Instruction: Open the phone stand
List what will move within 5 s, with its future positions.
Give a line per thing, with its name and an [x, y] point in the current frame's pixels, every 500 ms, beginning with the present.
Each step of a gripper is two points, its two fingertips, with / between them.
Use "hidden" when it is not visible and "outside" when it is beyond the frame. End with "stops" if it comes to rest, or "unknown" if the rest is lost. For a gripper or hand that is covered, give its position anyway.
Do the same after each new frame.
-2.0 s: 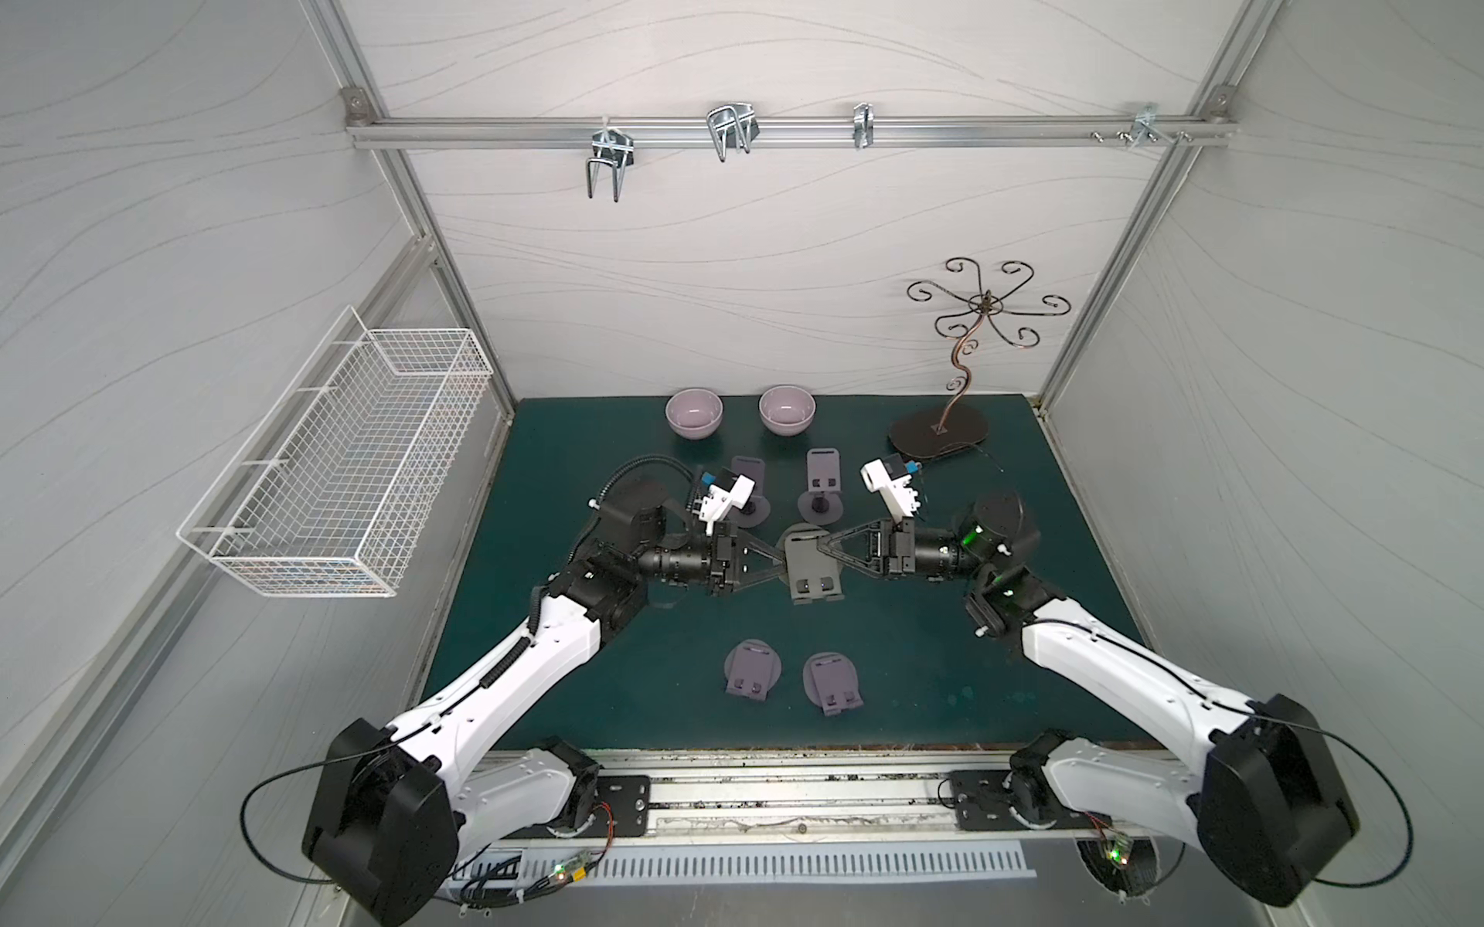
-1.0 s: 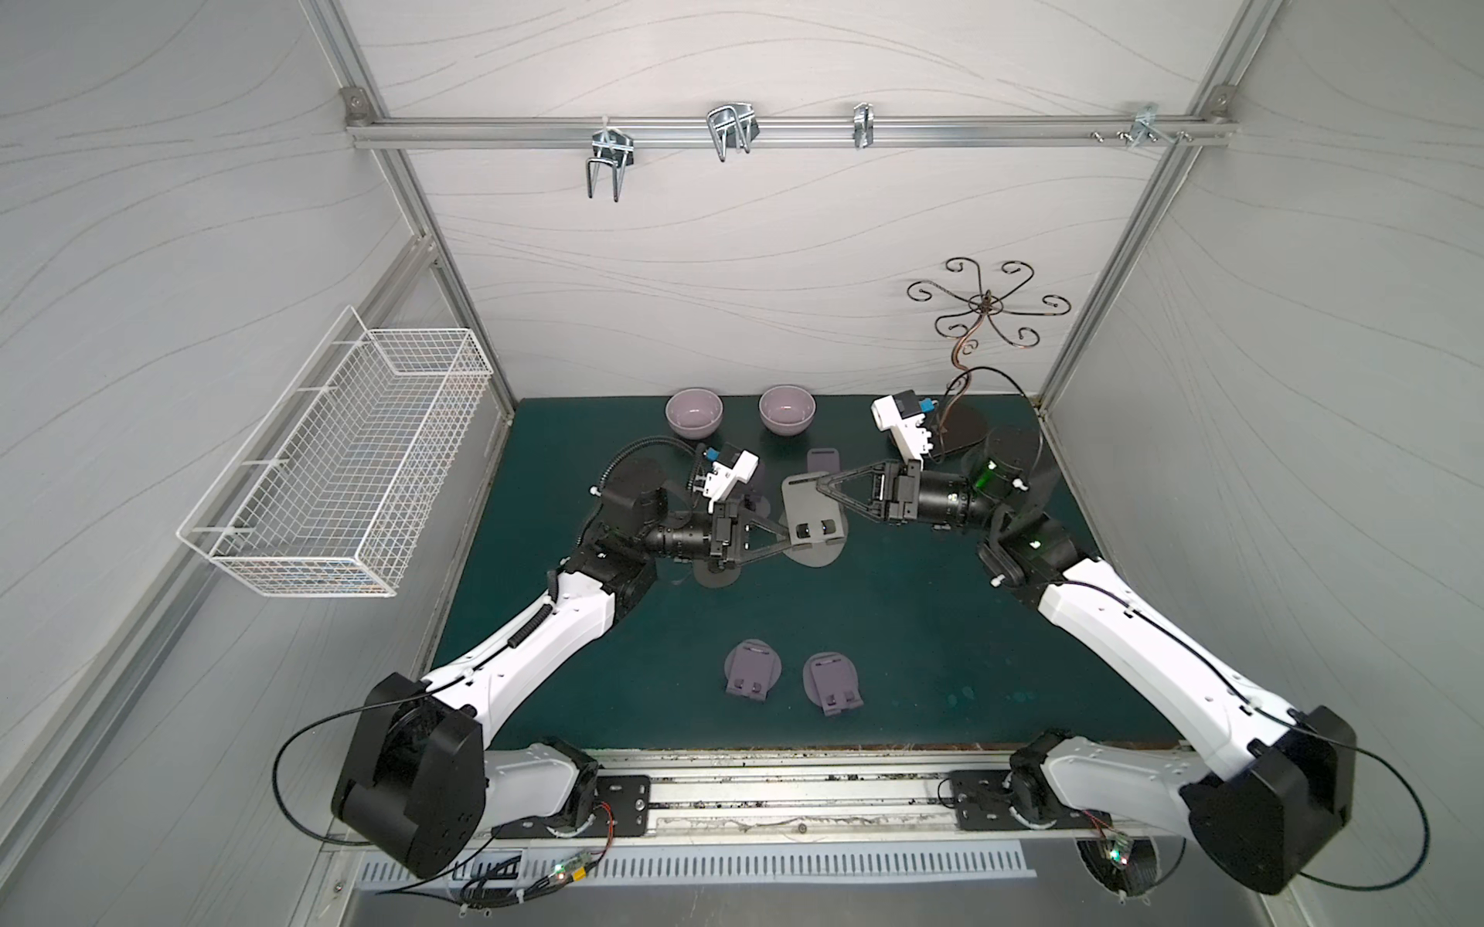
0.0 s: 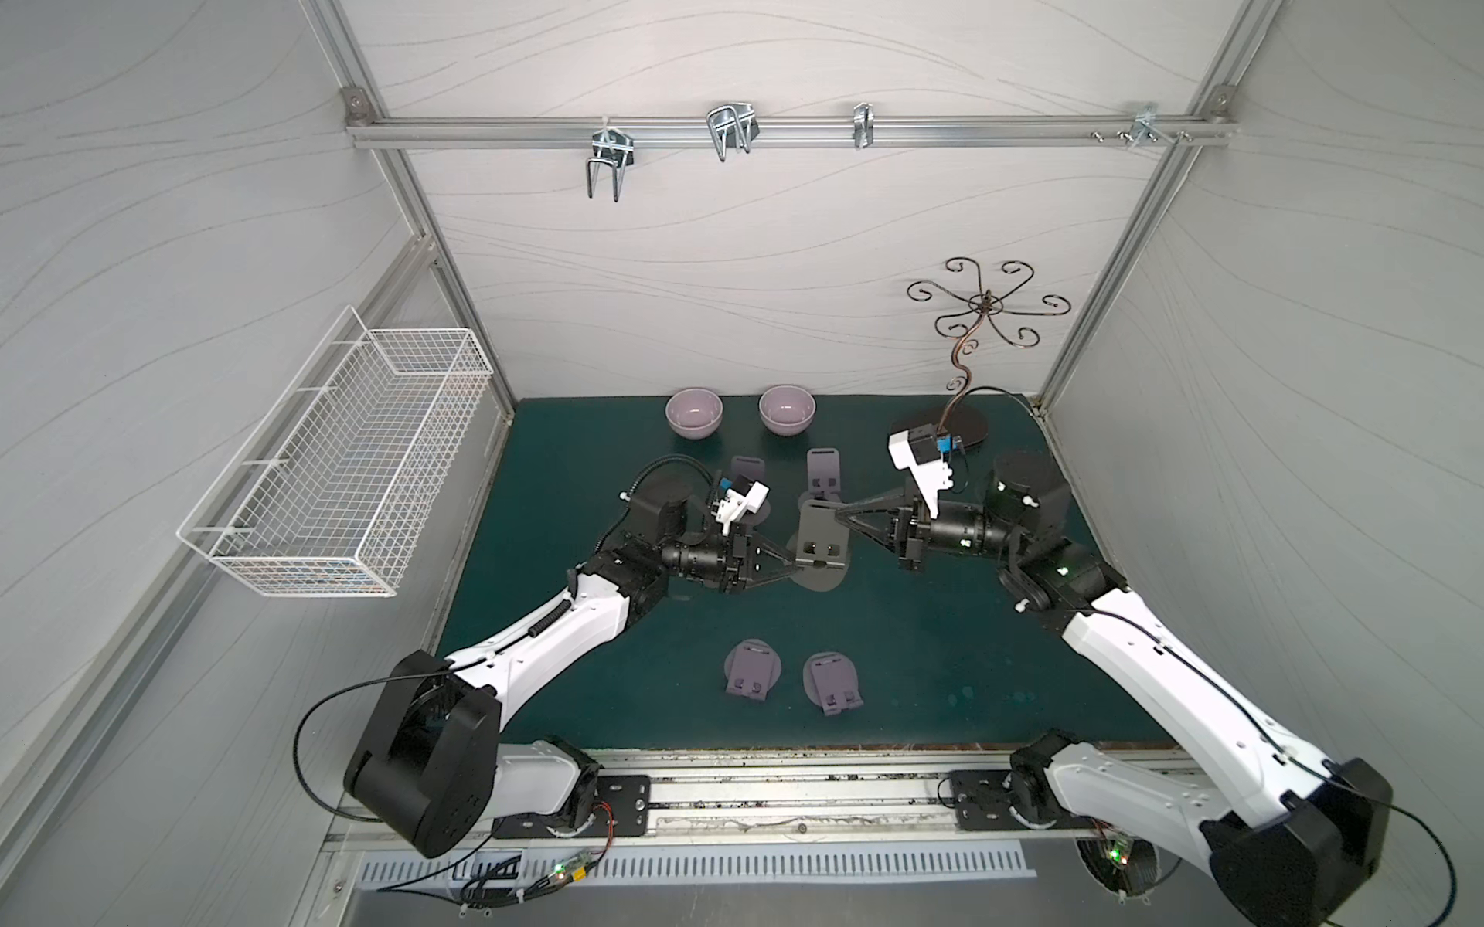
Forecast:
left gripper: [800, 561]/[800, 570] [800, 559]/[800, 568] [775, 563]/[766, 583] [751, 535]/[745, 559] [735, 507]/[733, 532] [737, 498]/[733, 524] [737, 496]/[733, 522] [735, 503]/[730, 528] [727, 537]/[719, 559] [711, 575]/[702, 596] [694, 609]/[684, 628]
right gripper: [835, 508]/[835, 514] [838, 508]/[838, 514] [848, 495]/[848, 504] [835, 518]/[835, 527] [825, 523]/[825, 532] [814, 509]/[814, 516] [812, 505]/[812, 512] [817, 496]/[820, 508] [850, 493]/[854, 505] [828, 578]/[830, 592] [785, 653]/[789, 667]

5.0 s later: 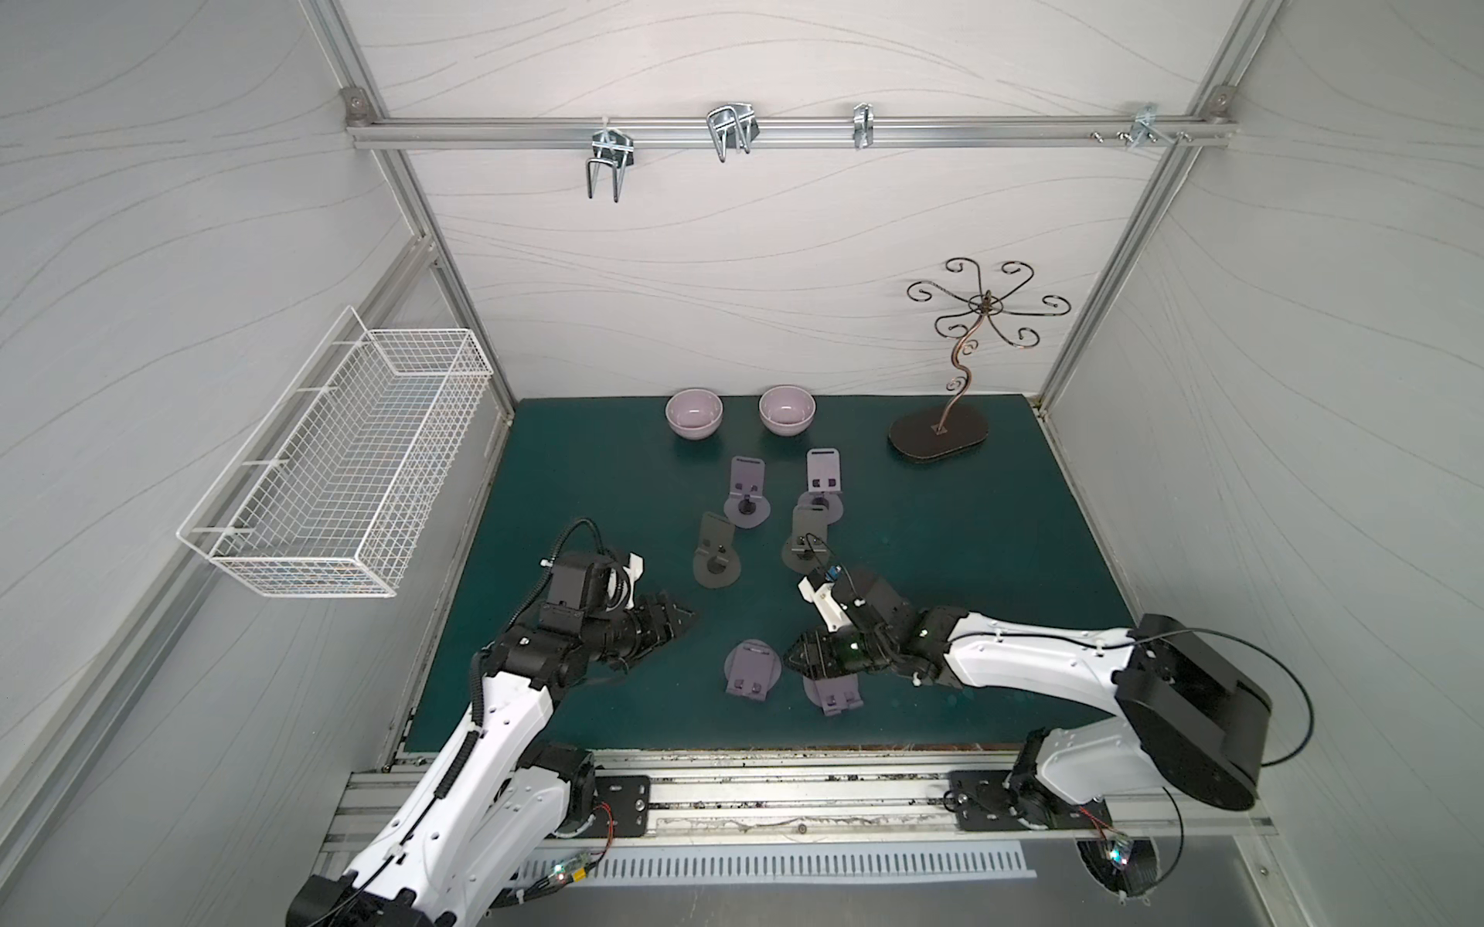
purple folding phone stand: [751, 670] [751, 670] [748, 669] [745, 667] [765, 640] [782, 611] [779, 608] [771, 615] [770, 605] [783, 576] [788, 591]
left gripper: [693, 610]/[684, 628] [698, 608]/[688, 627] [700, 607]/[691, 626] [700, 607]/[691, 626] [712, 600]/[703, 618] [742, 597]/[735, 613] [755, 601]/[751, 614] [749, 596]/[747, 610] [751, 582]/[749, 593] [761, 572]/[761, 584] [769, 591]/[767, 602]
right gripper: [786, 654]/[791, 667] [766, 651]/[770, 665] [750, 647]/[754, 659] [745, 643]/[748, 653] [767, 614]/[768, 622] [788, 583]/[788, 590] [783, 580]/[783, 587] [775, 585]/[775, 591] [774, 572]/[775, 579] [776, 524]/[778, 531] [786, 535]/[786, 542]

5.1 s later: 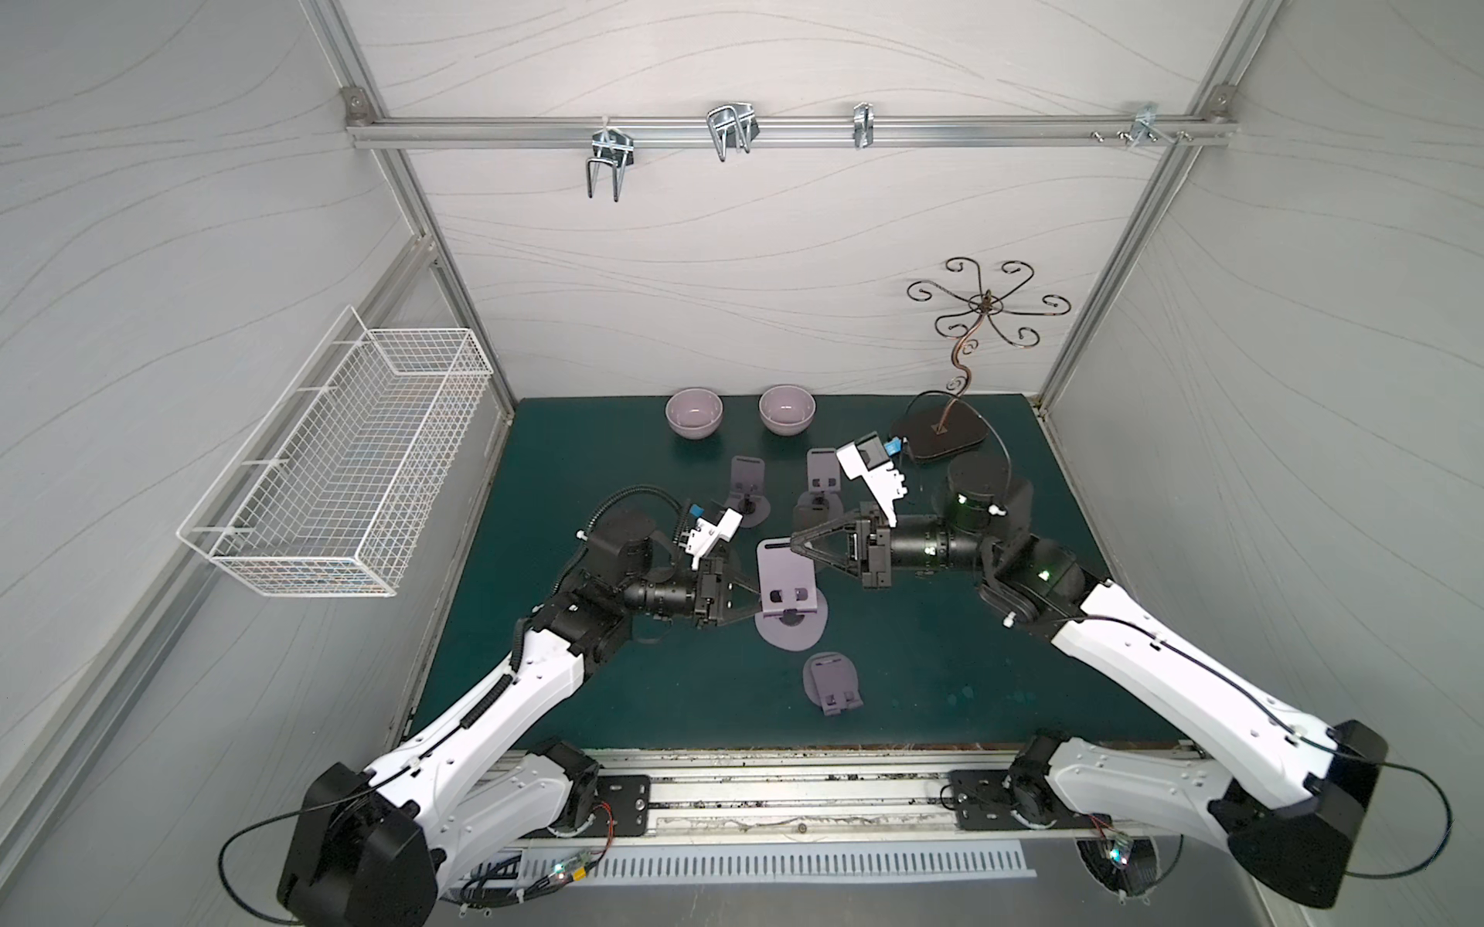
purple folding phone stand: [788, 596] [784, 607] [763, 622] [743, 636] [730, 628] [726, 615] stops
left gripper: [770, 596]/[768, 607] [765, 603]/[763, 614] [728, 569]/[723, 584] [692, 535]/[684, 554] [681, 520]/[672, 541] [684, 523]/[675, 544] [682, 528]/[673, 549] [684, 533]/[675, 554] stops
right gripper: [788, 540]/[788, 547] [793, 559]/[793, 565] [765, 576]/[766, 583] [737, 593]/[739, 600] [722, 586]/[724, 593] [710, 565]/[715, 580] [779, 522]/[783, 538] [836, 631]/[842, 645] [842, 668]/[849, 679] [830, 662]/[836, 674] [826, 661]/[831, 671]

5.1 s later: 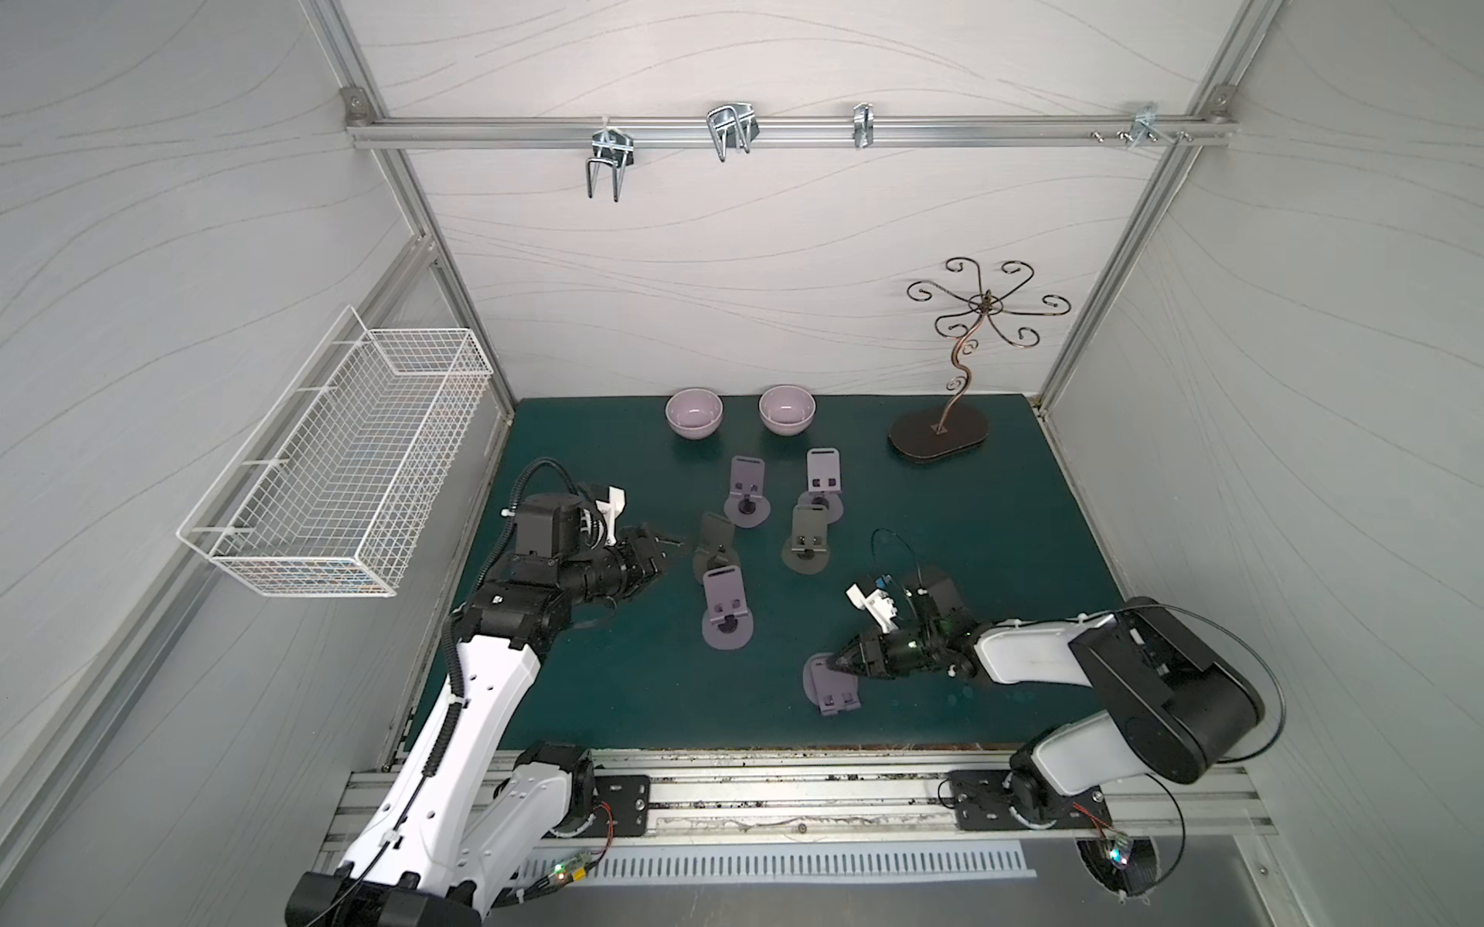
purple folding phone stand: [830, 681] [820, 683] [827, 650] [831, 607] [821, 601] [813, 598] [814, 575] [829, 551] [842, 574] [853, 597] [849, 593]
left gripper: [682, 542]/[672, 563] [684, 542]/[674, 563] [715, 553]/[707, 575] [770, 577]/[764, 595] [792, 583]/[788, 596] [790, 575]/[787, 589] [789, 551]/[787, 566] [803, 536]/[801, 550] [821, 578]/[819, 590] [834, 606]/[829, 615] [812, 590]/[807, 603]
right gripper: [826, 660]/[830, 670] [819, 658]/[822, 666] [824, 623]/[826, 630] [831, 576]/[831, 583] [824, 570]/[824, 577] [816, 567]/[816, 574] [814, 541]/[815, 548] [822, 506]/[824, 513] [829, 514]/[829, 520] [876, 550]/[873, 557] [867, 552]/[866, 559]

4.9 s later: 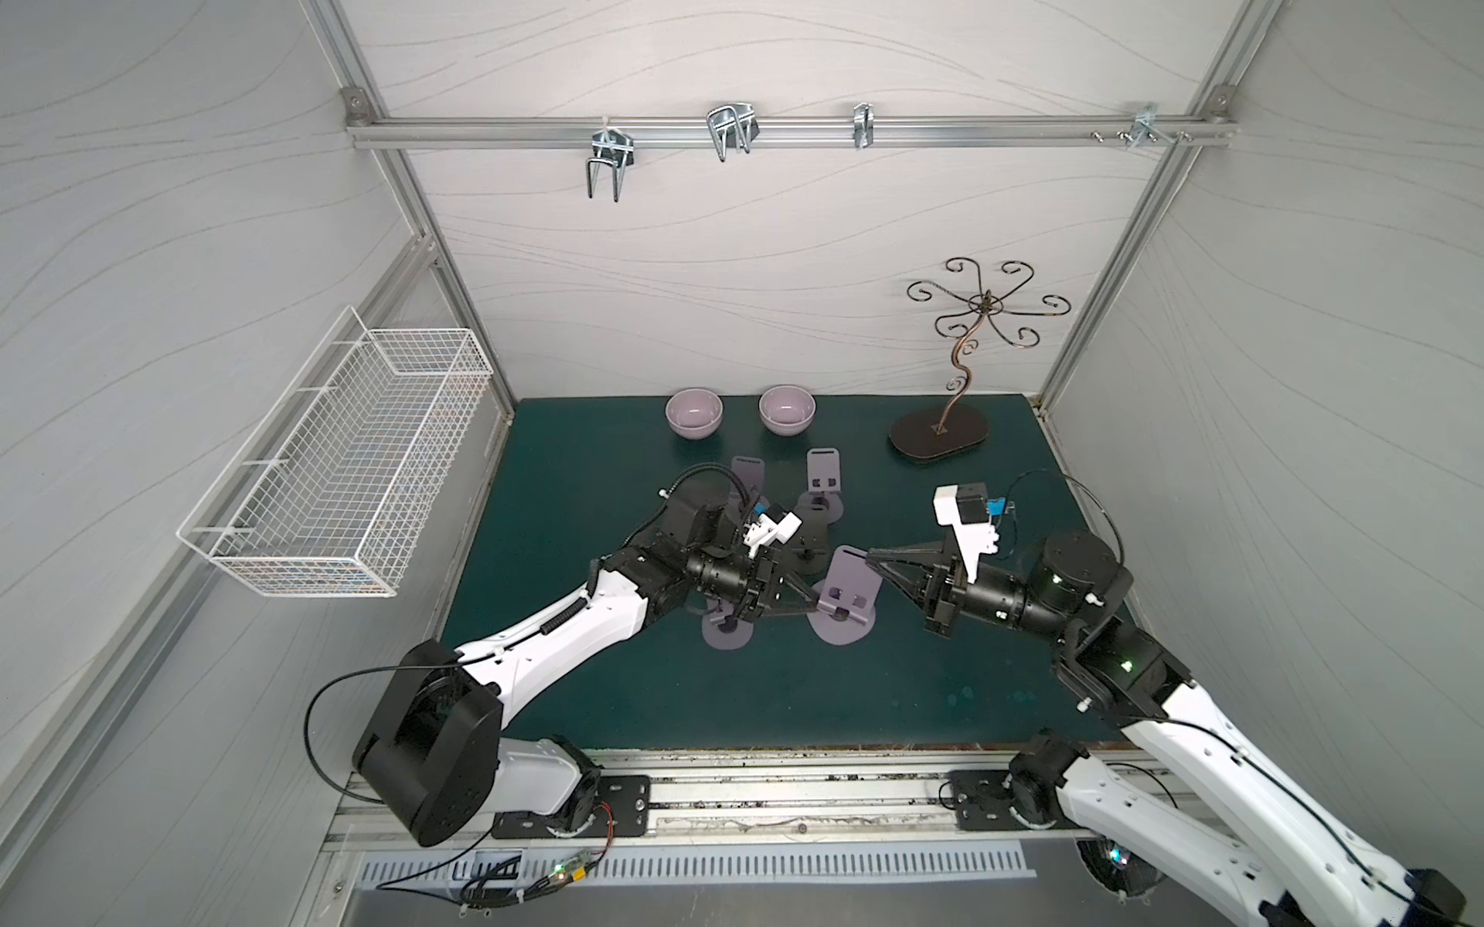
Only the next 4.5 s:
purple folding phone stand: [846, 596] [856, 586] [826, 619] [811, 605] stops
left gripper: [826, 603]/[821, 612] [777, 554]/[768, 577] [733, 533]/[726, 559] [733, 530]/[726, 556] [735, 528]/[728, 554] [729, 525]/[722, 550] [694, 520]/[689, 545] [651, 531]/[650, 556] [642, 542]/[642, 568] [642, 545]/[642, 570]
right gripper: [867, 552]/[865, 559] [867, 552]/[867, 559] [826, 579]/[826, 586] [810, 561]/[811, 568] [802, 549]/[805, 559] [807, 532]/[812, 550] [846, 514]/[850, 534] [889, 522]/[893, 551] [927, 518]/[930, 548] [925, 546]/[927, 574]

